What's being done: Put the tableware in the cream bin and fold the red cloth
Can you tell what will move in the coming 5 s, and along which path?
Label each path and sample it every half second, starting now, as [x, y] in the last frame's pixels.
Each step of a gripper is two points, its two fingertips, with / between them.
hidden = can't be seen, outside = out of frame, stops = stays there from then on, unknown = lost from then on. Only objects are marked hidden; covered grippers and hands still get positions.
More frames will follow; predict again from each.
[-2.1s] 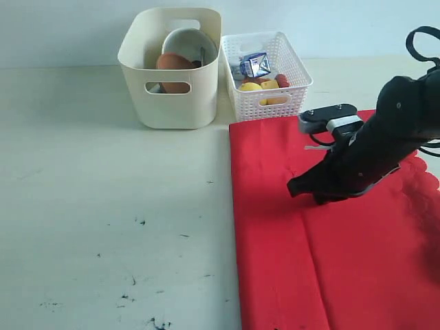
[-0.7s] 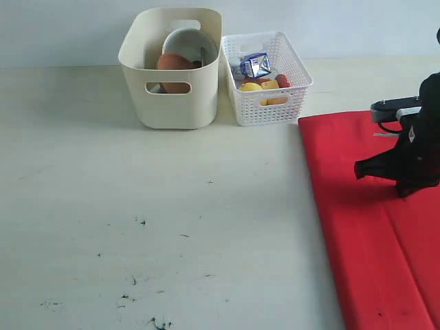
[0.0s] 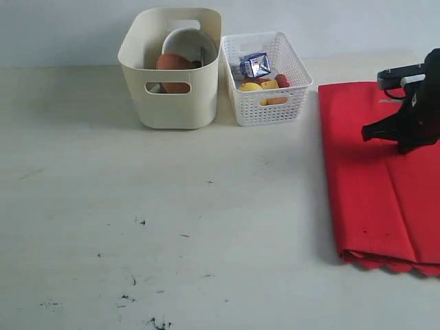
red scalloped cloth: [386, 175] [375, 140] [372, 137] [372, 136] [373, 130] [375, 121] [375, 117] [374, 111] stops
robot's right gripper: [401, 157]/[401, 156] [375, 123]/[375, 123] [373, 105]/[373, 105] [409, 123]/[410, 123] [398, 112]/[399, 112] [394, 93]/[394, 93] [361, 110]/[361, 110] [355, 100]/[355, 100] [358, 89]/[358, 89] [400, 2]/[400, 2] outside

